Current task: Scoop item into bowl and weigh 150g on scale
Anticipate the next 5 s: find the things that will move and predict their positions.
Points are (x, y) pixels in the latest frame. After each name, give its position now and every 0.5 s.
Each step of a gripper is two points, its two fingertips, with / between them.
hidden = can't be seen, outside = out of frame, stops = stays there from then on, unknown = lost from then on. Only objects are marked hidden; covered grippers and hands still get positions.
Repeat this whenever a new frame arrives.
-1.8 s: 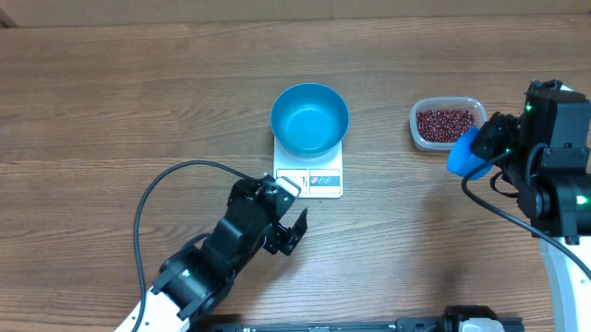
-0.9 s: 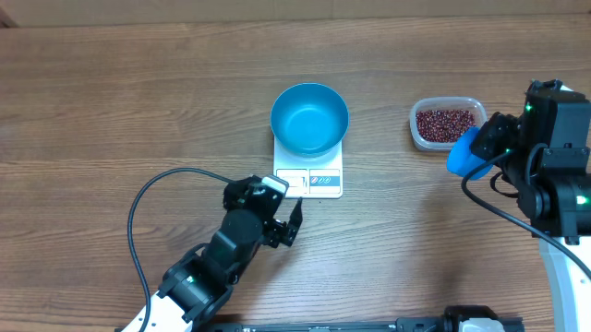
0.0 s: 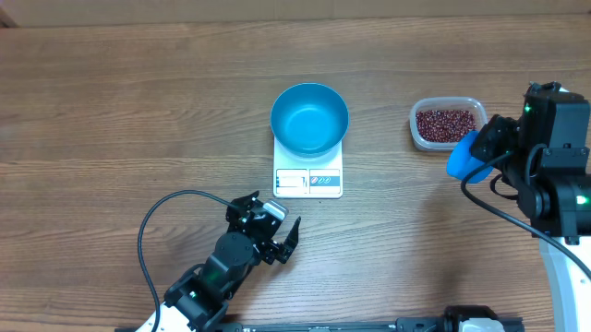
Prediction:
robot's left gripper: (259, 194)/(298, 219) (260, 189)/(299, 214) (258, 195)/(297, 220) (261, 186)/(301, 212) (234, 167)/(280, 185) (240, 160)/(285, 184) (244, 163)/(287, 186) (247, 170)/(288, 192) (249, 177)/(288, 198) (268, 157)/(305, 186) (228, 170)/(274, 189)

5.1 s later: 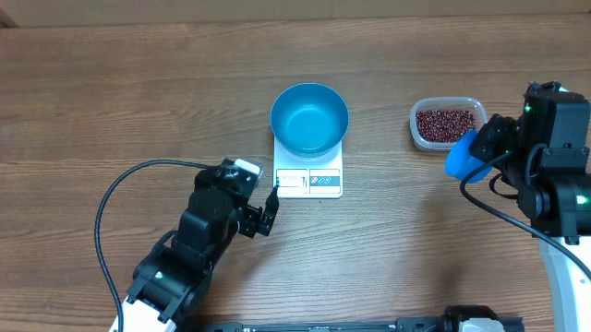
blue plastic scoop: (468, 155) (468, 154) (467, 154) (467, 154) (467, 151) (466, 139) stops
robot's left gripper: (228, 169)/(274, 188) (245, 162)/(289, 186) (247, 163)/(291, 187) (247, 163)/(291, 187) (247, 163)/(291, 187) (243, 180)/(285, 204) (241, 186)/(283, 210) (244, 178)/(286, 202) (244, 155)/(289, 178) (240, 159)/(285, 182) (240, 158)/(285, 181)
robot's right gripper: (492, 130)/(492, 130) (491, 130)/(491, 130) (491, 130)/(491, 130) (491, 130)/(491, 130) (491, 126)/(491, 126) (473, 104)/(473, 104) (470, 108)/(470, 108) stops

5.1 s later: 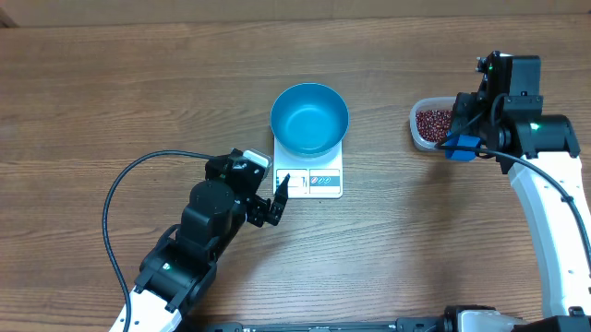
blue plastic scoop: (463, 139) (462, 139) (462, 139) (462, 140) (462, 142) (462, 145) (462, 145) (464, 139) (467, 133) (472, 127) (478, 126)
robot's left gripper: (241, 155)/(287, 177) (242, 155)/(288, 177) (240, 166)/(284, 189) (247, 163)/(289, 191) (250, 149)/(292, 181) (266, 161)/(307, 193) (260, 158)/(302, 188) stops
robot's right gripper: (470, 109)/(470, 109) (469, 109)/(469, 109) (469, 109)/(469, 109) (469, 109)/(469, 109) (469, 110)/(469, 110) (468, 115)/(468, 115) (468, 116)/(468, 116) (468, 116)/(468, 116) (471, 97)/(471, 97) stops

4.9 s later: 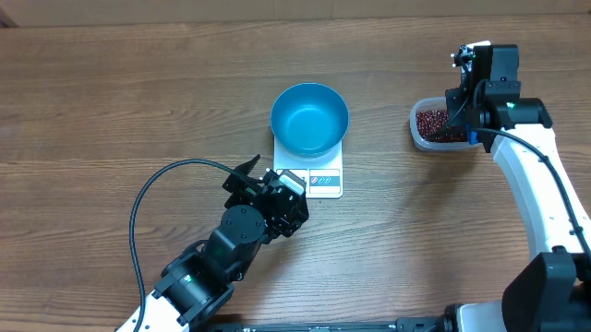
blue plastic scoop: (478, 125) (478, 126) (478, 126) (478, 124) (476, 119) (465, 119) (464, 117) (458, 121) (453, 124) stops
robot's left gripper: (260, 158)/(302, 188) (260, 158)/(302, 188) (244, 160)/(294, 176) stops
robot's right gripper: (471, 96)/(471, 96) (471, 98)/(471, 98) (471, 98)/(471, 98) (469, 94)/(469, 94) (468, 88)/(468, 88) (453, 92)/(453, 92) (450, 94)/(450, 94) (435, 98)/(436, 98) (434, 98)/(434, 98) (444, 97)/(444, 97) (449, 99)/(449, 99)

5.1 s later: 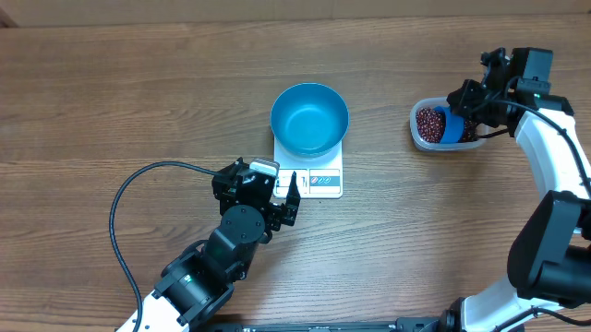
blue plastic scoop: (452, 124) (452, 124) (452, 124) (454, 124) (456, 124) (459, 122) (459, 115) (455, 103) (455, 89) (424, 79) (366, 73)
robot's right gripper: (451, 99)/(451, 99) (451, 100)/(451, 100) (459, 103)/(459, 103) (467, 109)/(467, 109) (477, 113)/(477, 113) (486, 111)/(486, 111) (489, 104)/(489, 104) (487, 90)/(487, 90) (491, 80)/(491, 80) (455, 65)/(455, 65) (397, 56)/(397, 56)

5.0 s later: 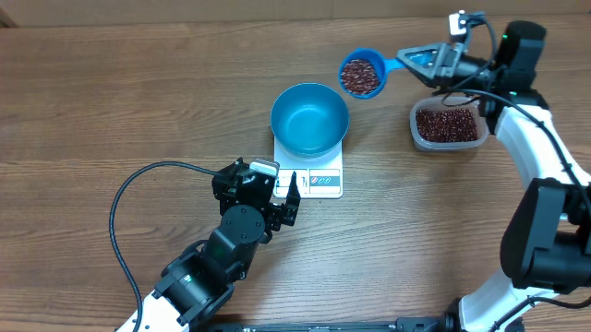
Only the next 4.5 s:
blue plastic scoop: (366, 73) (336, 78) (328, 84) (329, 93) (327, 101) (323, 107) (325, 107) (322, 107) (318, 109) (316, 110)
robot's right gripper: (397, 56)/(397, 56) (363, 60)/(363, 60) (352, 62)/(352, 62) (357, 75)/(357, 75) (337, 87)/(337, 87) (327, 93)/(327, 93) (329, 92)/(329, 92) (326, 93)/(326, 93) (320, 98)/(320, 98) (320, 104)/(320, 104)

